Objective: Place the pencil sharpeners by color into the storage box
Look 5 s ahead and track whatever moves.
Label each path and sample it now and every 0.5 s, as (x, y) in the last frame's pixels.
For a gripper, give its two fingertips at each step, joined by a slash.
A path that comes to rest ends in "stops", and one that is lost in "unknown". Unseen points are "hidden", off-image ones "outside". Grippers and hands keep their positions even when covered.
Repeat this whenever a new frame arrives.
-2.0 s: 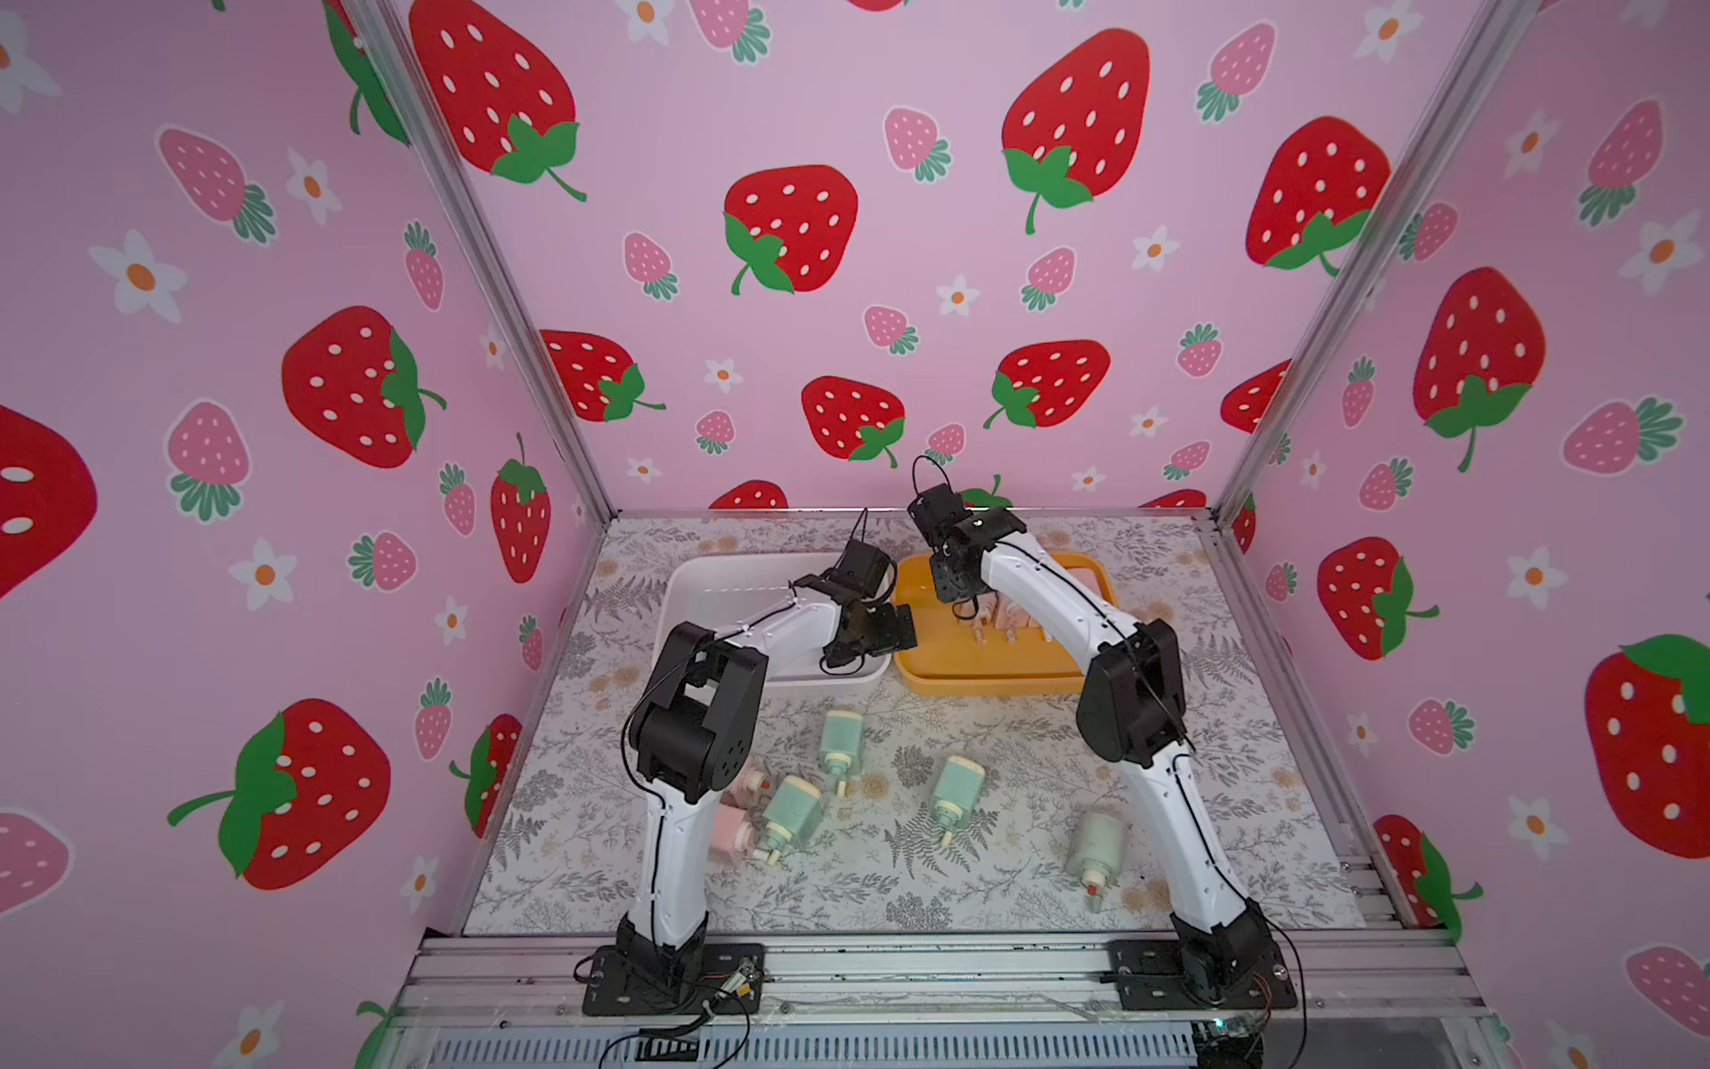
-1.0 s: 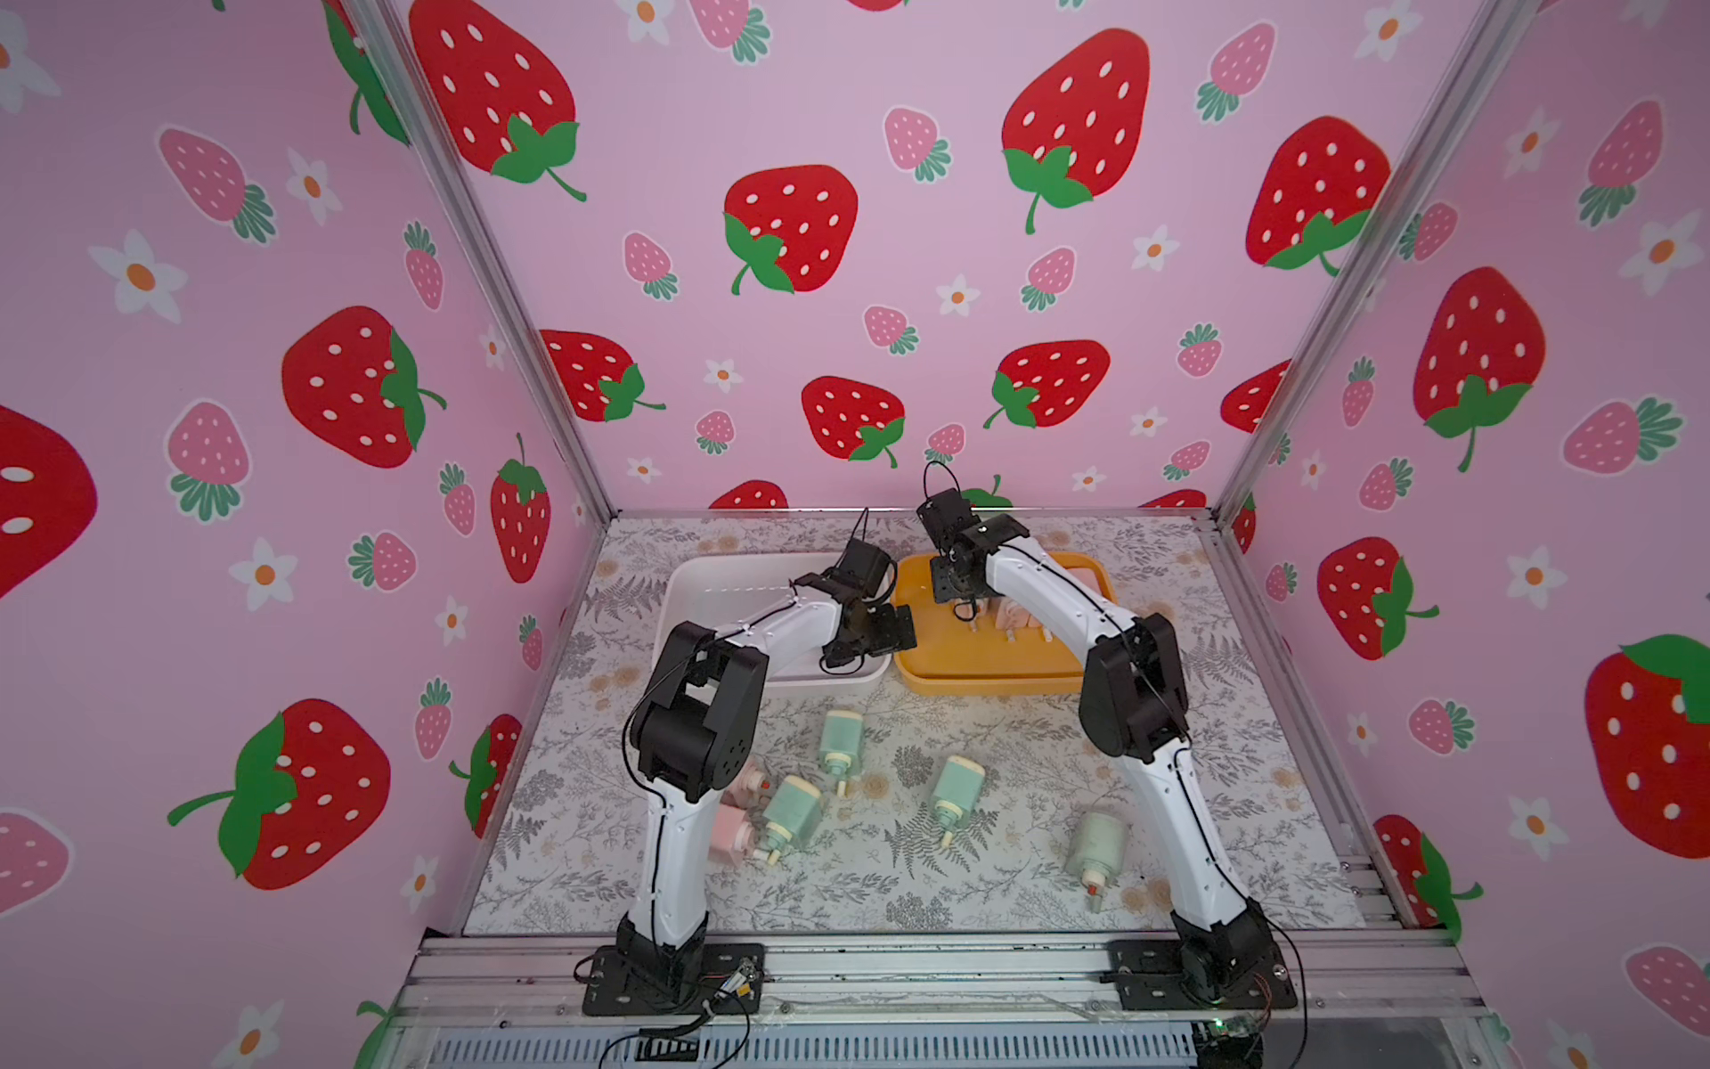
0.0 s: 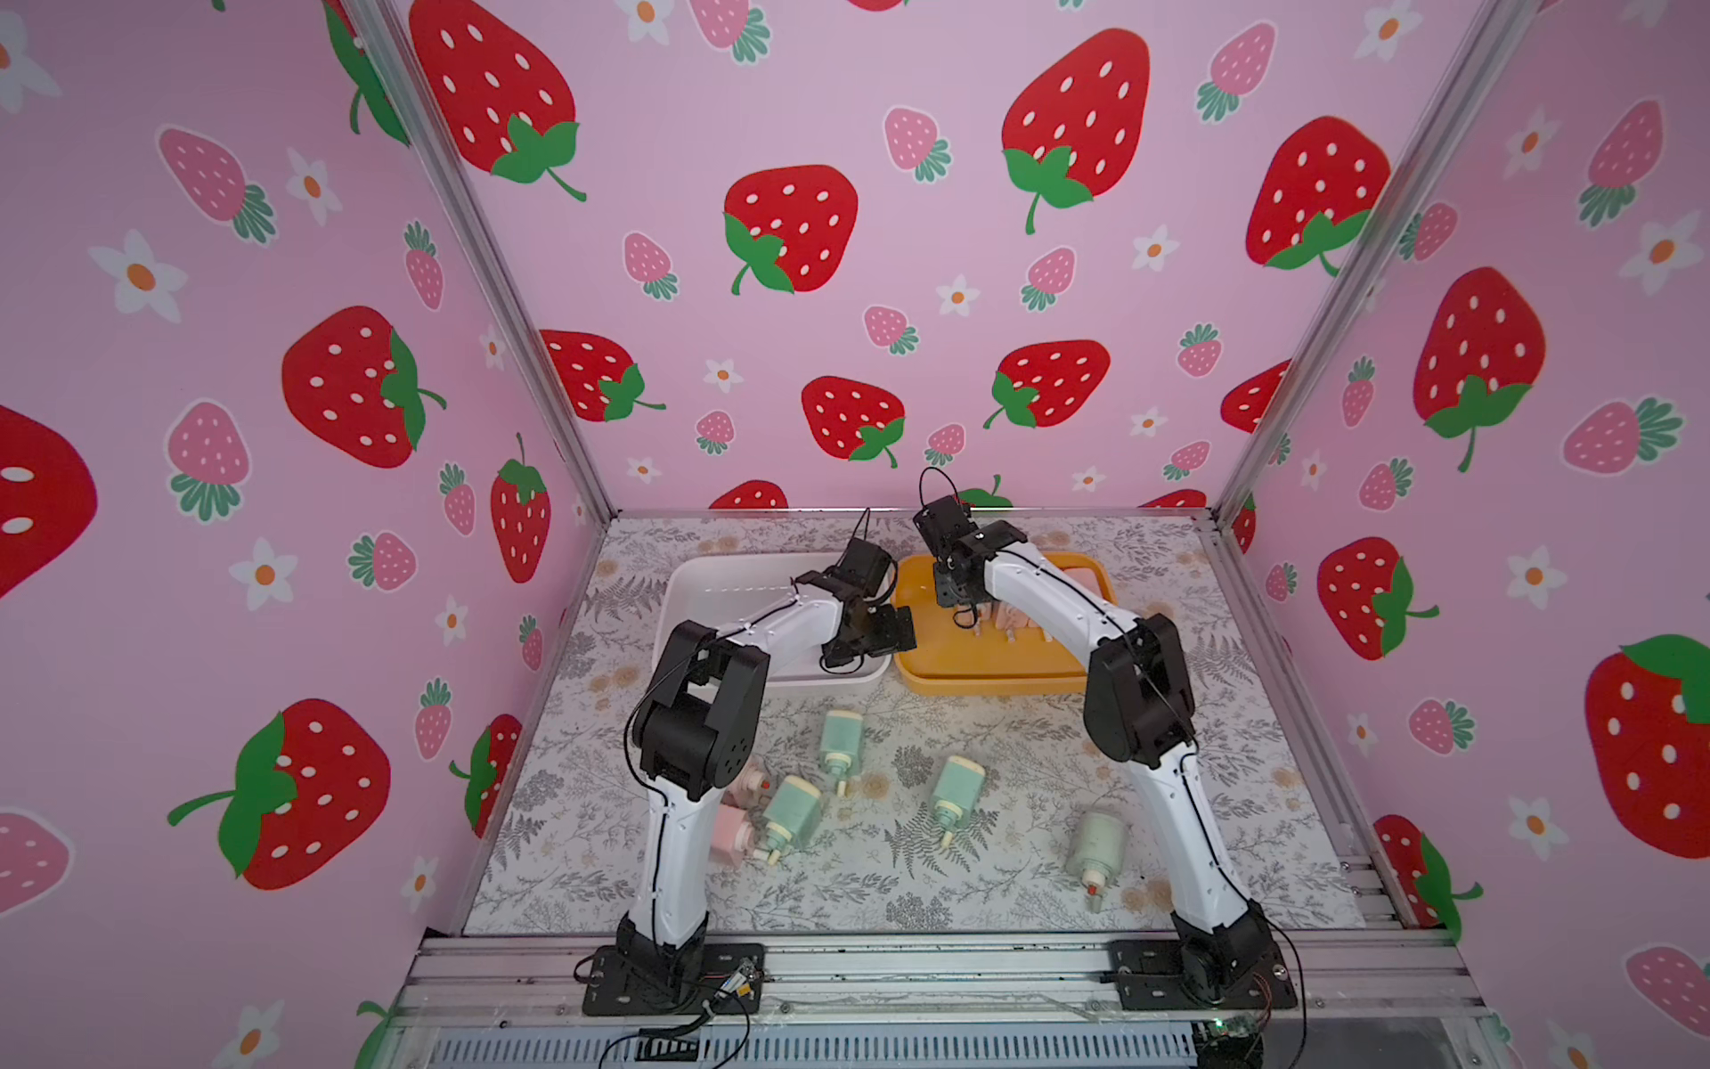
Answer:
robot's left gripper: (856, 655)/(911, 641) (856, 655)/(911, 641) (856, 655)/(911, 641) (856, 655)/(911, 642) (857, 656)/(911, 642) (857, 656)/(911, 642) (847, 652)/(903, 638) (777, 668)/(840, 643) (714, 734)/(771, 686) (695, 774)/(740, 714) (701, 785)/(736, 733)
robot's right gripper: (956, 587)/(987, 583) (960, 594)/(991, 589) (961, 597)/(996, 592) (960, 589)/(1007, 580) (958, 605)/(1012, 584) (963, 613)/(1014, 588) (953, 607)/(1007, 585) (966, 583)/(1030, 572) stops

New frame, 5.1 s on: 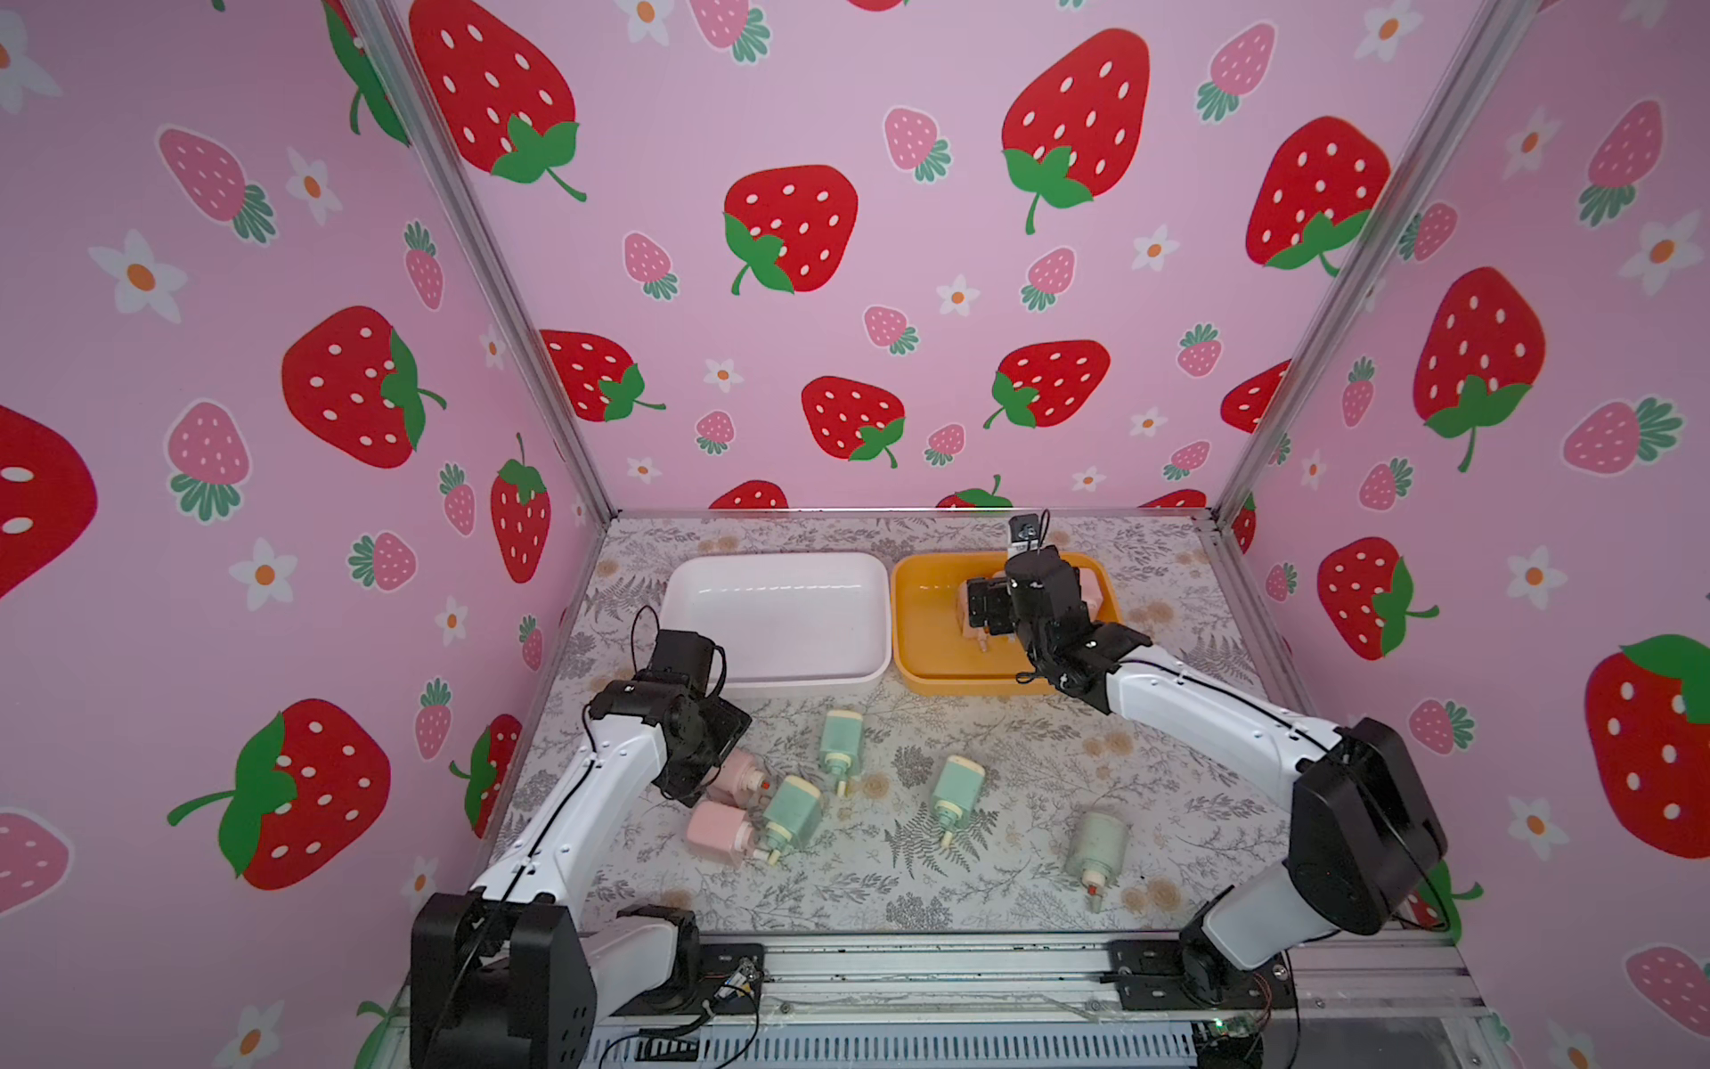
pink pencil sharpener: (732, 775) (732, 775) (732, 759) (768, 695) (802, 667) (808, 663) (815, 660) (838, 644) (860, 628) (920, 590) (937, 583)
robot's left gripper: (700, 787)/(733, 737) (707, 785)/(731, 748) (703, 766)/(729, 729) (741, 693)/(761, 652) (778, 677)/(792, 634) (790, 674)/(803, 631) (794, 675)/(806, 632) (794, 677)/(806, 630) (777, 666)/(811, 608) (785, 628)/(837, 592) (808, 635)/(859, 607)
robot's right gripper: (977, 578)/(1043, 571) (974, 579)/(1040, 572) (955, 589)/(1018, 577) (861, 671)/(902, 617) (830, 696)/(855, 635) (812, 698)/(829, 638) (803, 678)/(814, 637) (806, 676)/(816, 635) (854, 640)/(876, 609) (919, 575)/(954, 564) (916, 578)/(951, 573)

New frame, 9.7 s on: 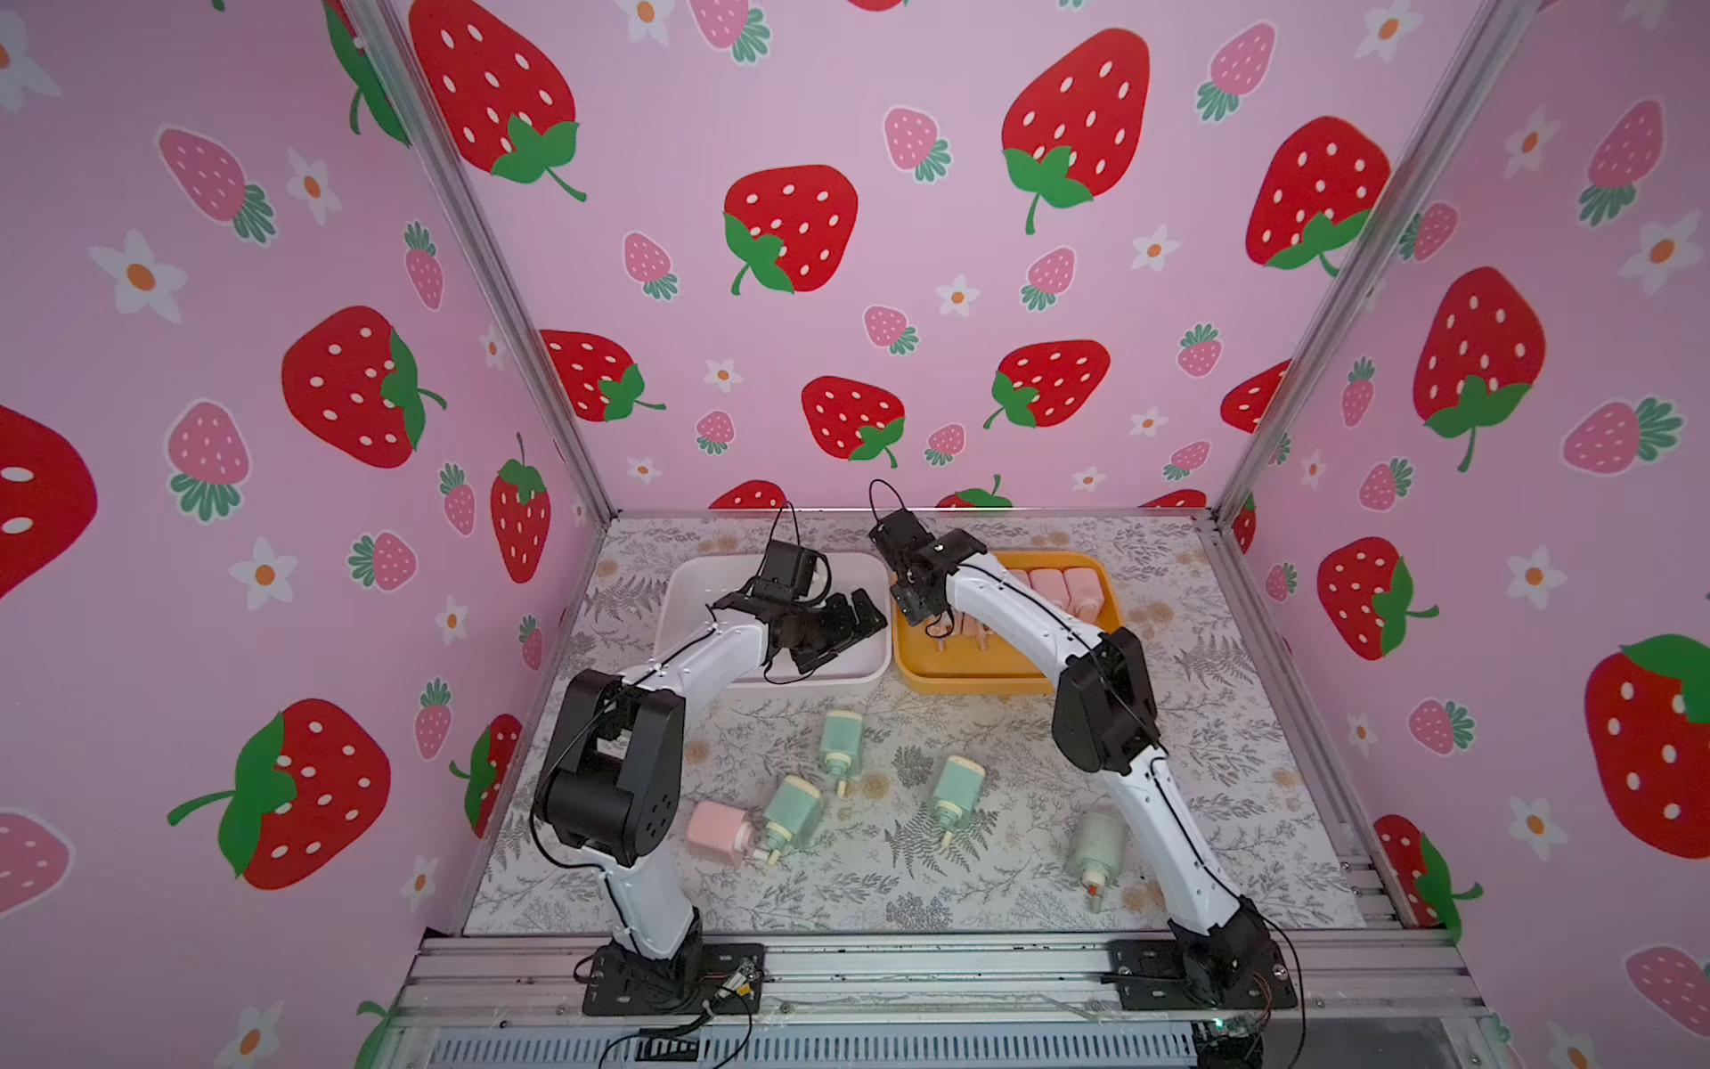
pink pencil sharpener: (719, 831) (719, 831) (719, 831) (719, 831) (719, 831) (719, 830) (721, 827) (723, 833) (721, 829) (714, 799) (738, 747)
robot's left gripper: (838, 650)/(885, 622) (837, 653)/(884, 624) (790, 651)/(844, 619) (710, 751)/(764, 697) (678, 845)/(722, 779) (684, 859)/(711, 806) (686, 846)/(712, 796) (696, 867)/(721, 808) (701, 861)/(723, 814) (665, 815)/(692, 770) (708, 755)/(735, 711)
robot's right gripper: (928, 596)/(978, 570) (930, 598)/(980, 573) (930, 578)/(988, 559) (915, 581)/(977, 566) (915, 585)/(975, 568) (914, 580)/(973, 560) (899, 592)/(959, 564) (891, 603)/(950, 567) (889, 606)/(947, 568) (868, 635)/(919, 591) (860, 671)/(899, 616)

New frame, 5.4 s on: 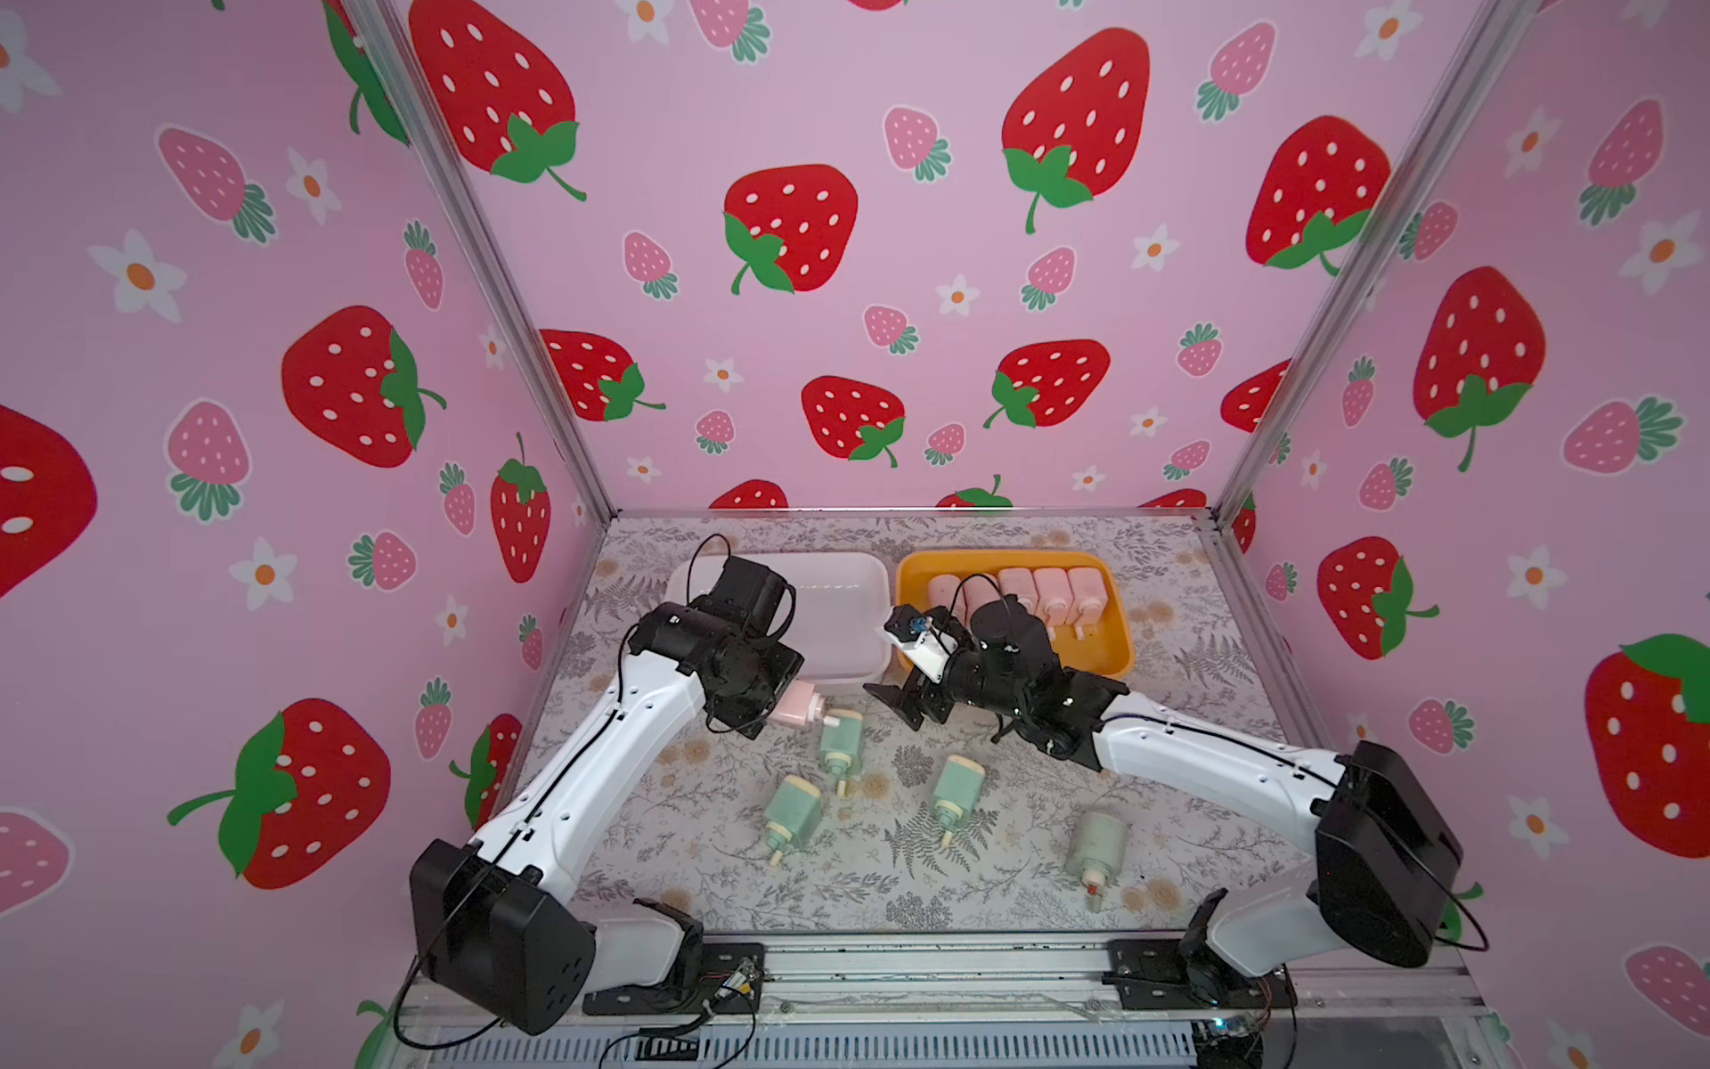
pink pencil sharpener: (794, 703) (812, 692) (812, 692) (812, 692) (812, 692) (814, 692) (867, 668) (931, 638) (980, 629) (994, 642) (994, 644)
robot's left gripper: (764, 718)/(788, 675) (787, 713)/(806, 669) (789, 711)/(805, 666) (789, 714)/(805, 669) (789, 714)/(805, 669) (779, 715)/(808, 651) (755, 675)/(800, 619) (775, 637)/(831, 603) (800, 637)/(856, 611) (829, 636)/(884, 615) (854, 629)/(906, 610)
robot's right gripper: (867, 687)/(897, 628) (845, 730)/(859, 664) (821, 728)/(829, 663) (816, 726)/(819, 671) (812, 716)/(814, 673) (817, 713)/(820, 671) (855, 688)/(861, 648) (939, 637)/(951, 603) (993, 642)/(1000, 608) (995, 650)/(999, 618) (998, 658)/(999, 626)

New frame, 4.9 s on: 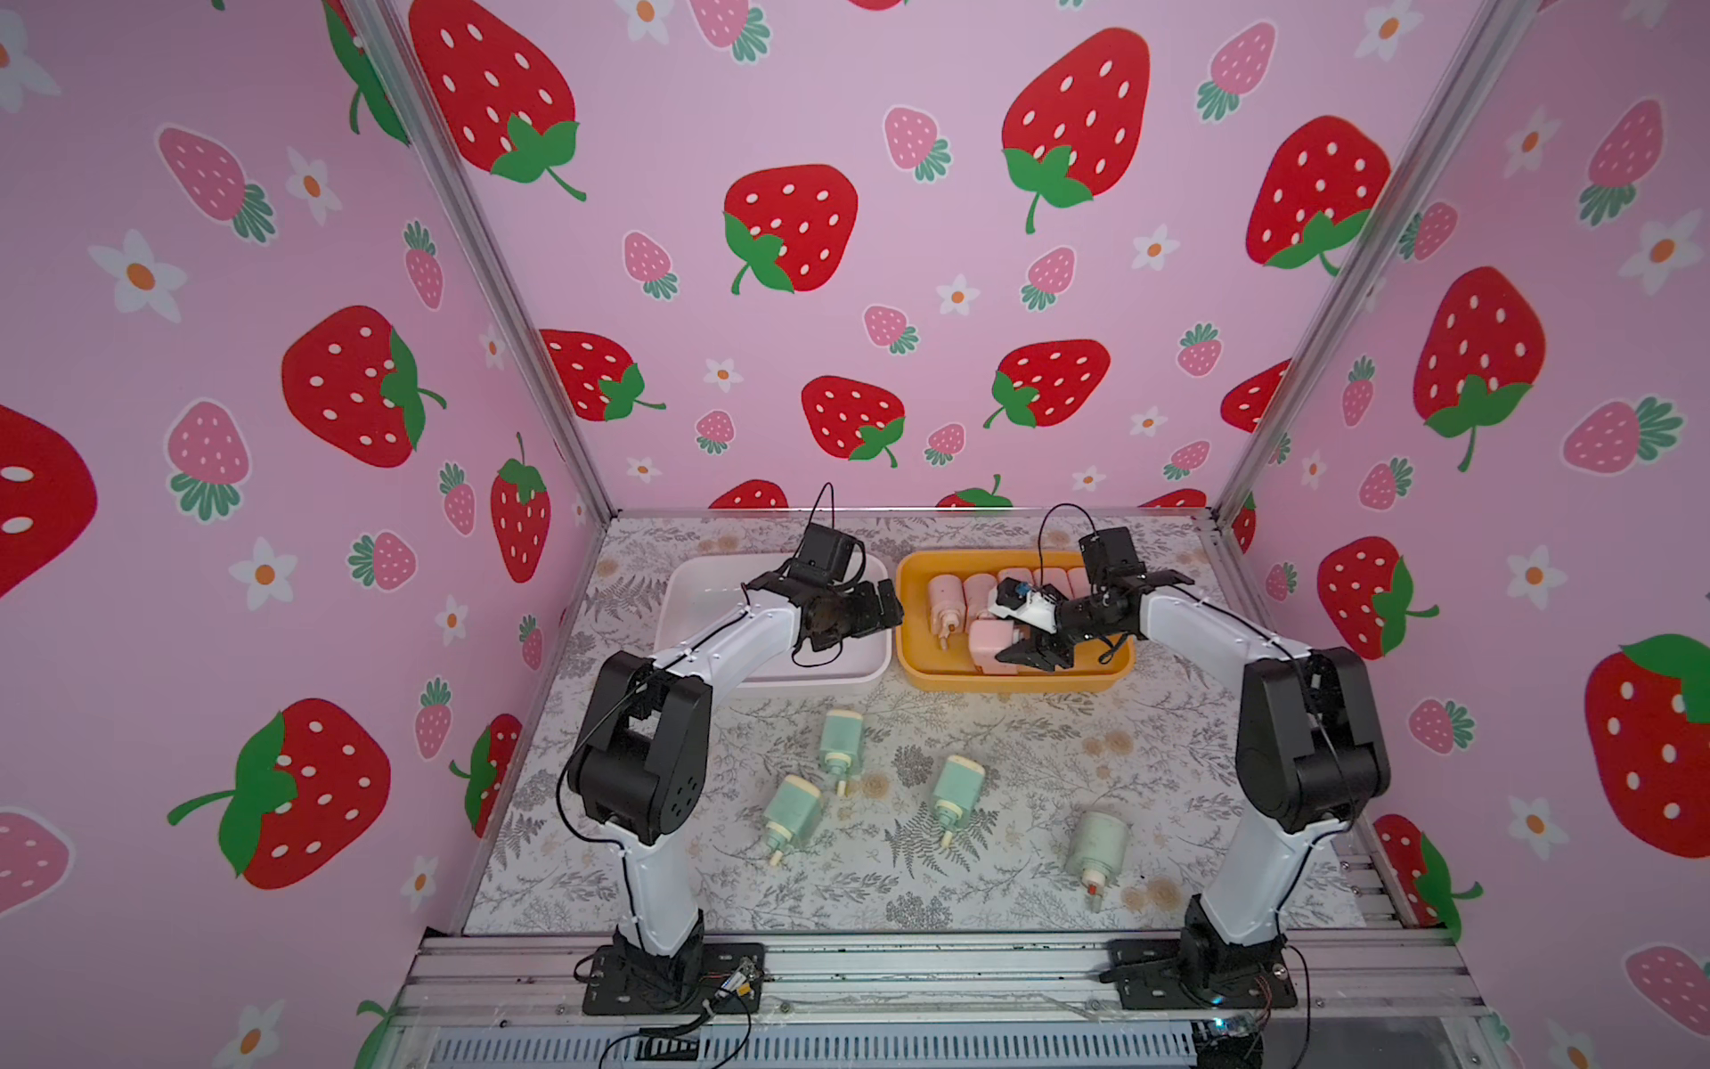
robot's left gripper: (849, 630)/(903, 610) (874, 635)/(925, 616) (891, 633)/(941, 614) (890, 632)/(941, 614) (887, 634)/(938, 617) (882, 630)/(935, 612) (877, 634)/(929, 616) (851, 635)/(908, 619) (812, 681)/(877, 672) (808, 731)/(874, 733) (814, 728)/(870, 732)
robot's right gripper: (998, 655)/(1000, 623) (995, 652)/(996, 621) (993, 653)/(993, 622) (995, 661)/(994, 630) (997, 664)/(997, 633) (1000, 666)/(1000, 633) (1005, 672)/(1005, 617) (1009, 656)/(1017, 594) (1023, 569)/(1075, 543) (1079, 555)/(1137, 566) (1091, 566)/(1152, 579)

